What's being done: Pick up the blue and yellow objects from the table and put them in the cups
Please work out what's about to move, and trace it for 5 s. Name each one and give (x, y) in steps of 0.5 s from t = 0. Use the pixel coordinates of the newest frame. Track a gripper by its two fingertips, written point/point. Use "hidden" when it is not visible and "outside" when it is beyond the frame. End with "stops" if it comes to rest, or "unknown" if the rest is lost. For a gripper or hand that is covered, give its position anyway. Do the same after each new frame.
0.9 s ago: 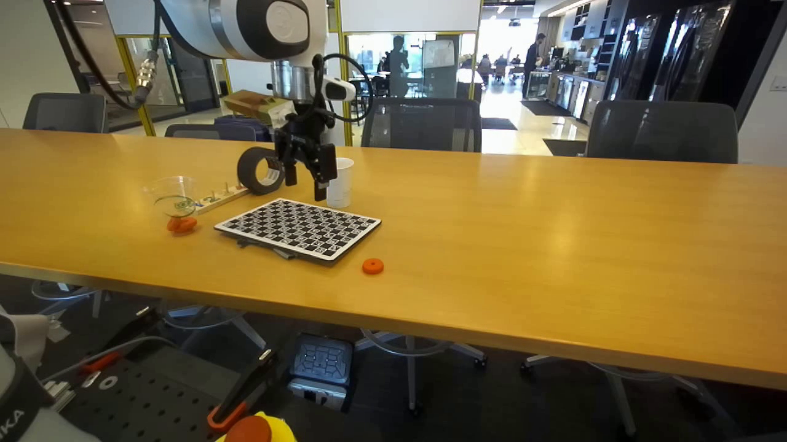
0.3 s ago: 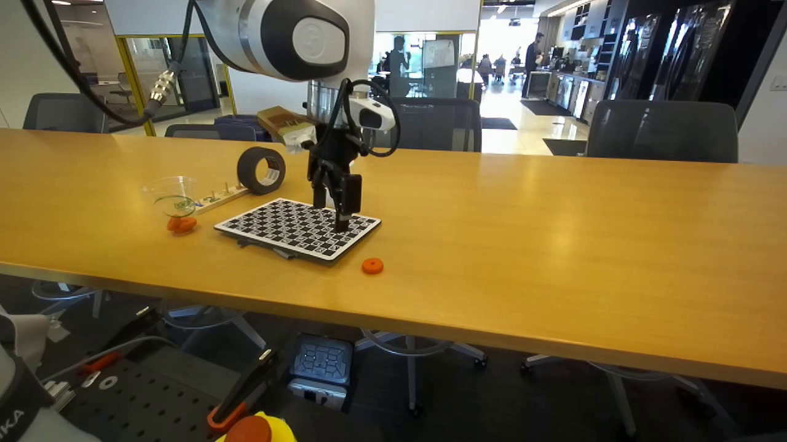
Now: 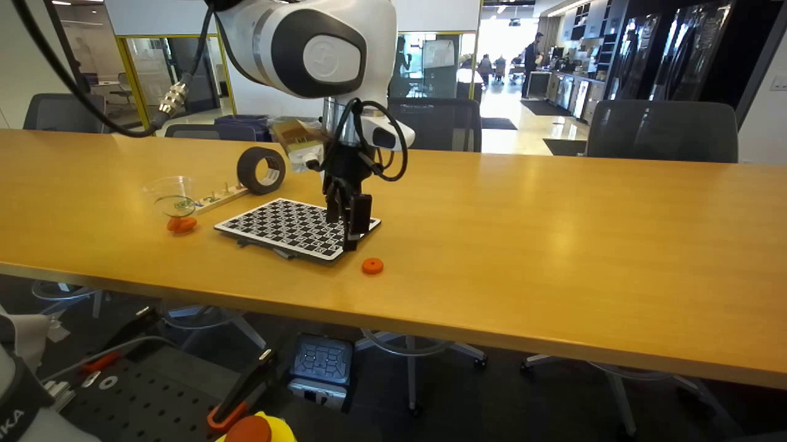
small orange disc: (373, 265) (373, 265) (373, 265) (373, 265) (374, 263) (350, 236) (323, 204) (282, 183) (234, 177) (207, 179) (193, 187)
gripper: (349, 250)/(332, 225) (357, 270)/(343, 243) (370, 275)/(356, 249) (378, 278)/(365, 255) (378, 271)/(371, 259) (374, 253)/(367, 242) (339, 210)/(331, 202) (288, 185)/(277, 180) (240, 178)/(227, 175) (204, 173)/(189, 172) (182, 174)/(166, 174)

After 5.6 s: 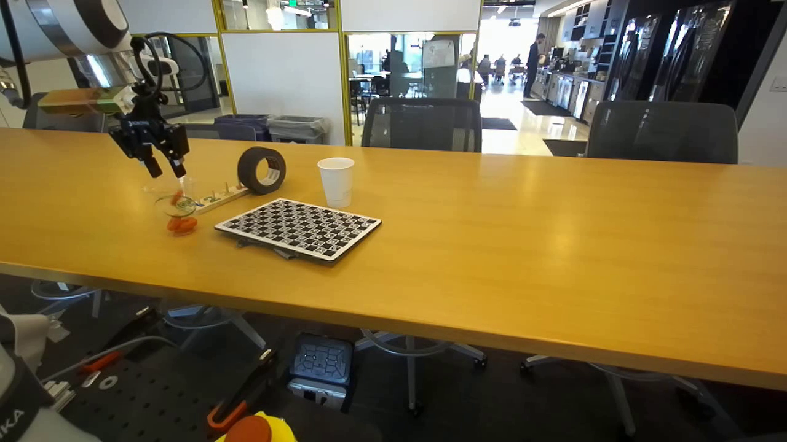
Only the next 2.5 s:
small orange disc: (177, 196) (179, 204) (181, 212) (183, 220) stops
gripper: (182, 174)/(159, 174) (191, 169)/(153, 170) (224, 145)/(183, 150) (227, 90)/(172, 97) (237, 60)/(178, 62) (241, 60)/(184, 59)

